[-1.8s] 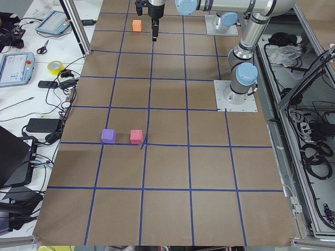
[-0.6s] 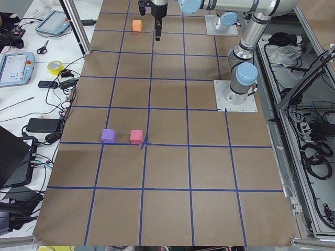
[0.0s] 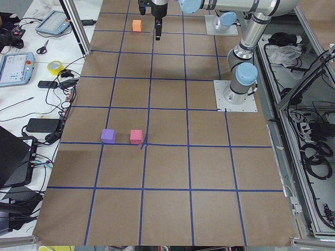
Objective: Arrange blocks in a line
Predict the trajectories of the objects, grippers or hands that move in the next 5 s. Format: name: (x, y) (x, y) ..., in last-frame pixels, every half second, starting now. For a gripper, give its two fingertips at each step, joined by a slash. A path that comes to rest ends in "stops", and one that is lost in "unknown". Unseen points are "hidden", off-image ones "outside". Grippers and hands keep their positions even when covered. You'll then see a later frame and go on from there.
orange block: (137, 26) (137, 26) (137, 26) (137, 26) (136, 27) (133, 35) (136, 44) (138, 53) stops
robot's right gripper: (143, 5)/outside (140, 21)/(141, 15) (141, 28)/(143, 21) (142, 31)/(143, 25) (141, 32)/(141, 28) (137, 41)/(138, 36) (141, 53)/(142, 48) (142, 58)/(143, 54) stops

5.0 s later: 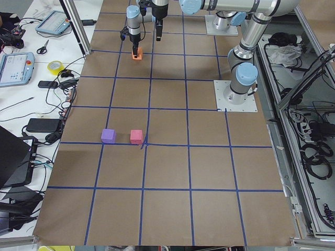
robot's left gripper: (158, 41)/(158, 30) (158, 42)/(158, 31) (151, 47)/(150, 36) (136, 54)/(135, 43) (130, 51)/(129, 41) (130, 53)/(129, 44) (132, 54)/(131, 45) (133, 56)/(134, 47) (133, 55)/(135, 47) (134, 56)/(136, 48) (135, 59)/(138, 50)
robot's right gripper: (141, 60)/(143, 53) (139, 53)/(140, 45) (141, 31)/(142, 24) (145, 3)/outside outside stops

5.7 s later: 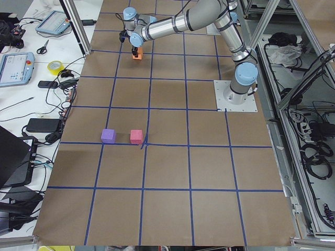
orange block: (137, 53) (133, 55) (129, 63) (126, 80) (124, 97) (121, 114) (121, 123) (121, 129) (121, 131) (121, 133) (121, 134)
robot's left gripper: (137, 57)/(138, 53) (134, 57)/(135, 52) (129, 66)/(128, 60) (127, 88)/(126, 82) (126, 109)/(125, 102) (121, 123)/(121, 115) (118, 131)/(119, 123) (120, 135)/(121, 127) (120, 136)/(121, 128) (120, 138)/(121, 130) (119, 140)/(121, 132)

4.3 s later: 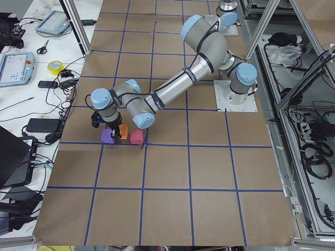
robot's left gripper: (120, 137)/(121, 129) (120, 139)/(121, 131) (120, 141)/(121, 133) (121, 141)/(122, 133) (121, 141)/(122, 133) (121, 141)/(122, 134) (121, 142)/(122, 133) (118, 140)/(120, 126) (126, 115)/(128, 100) (137, 73)/(138, 59) (146, 42)/(145, 31)

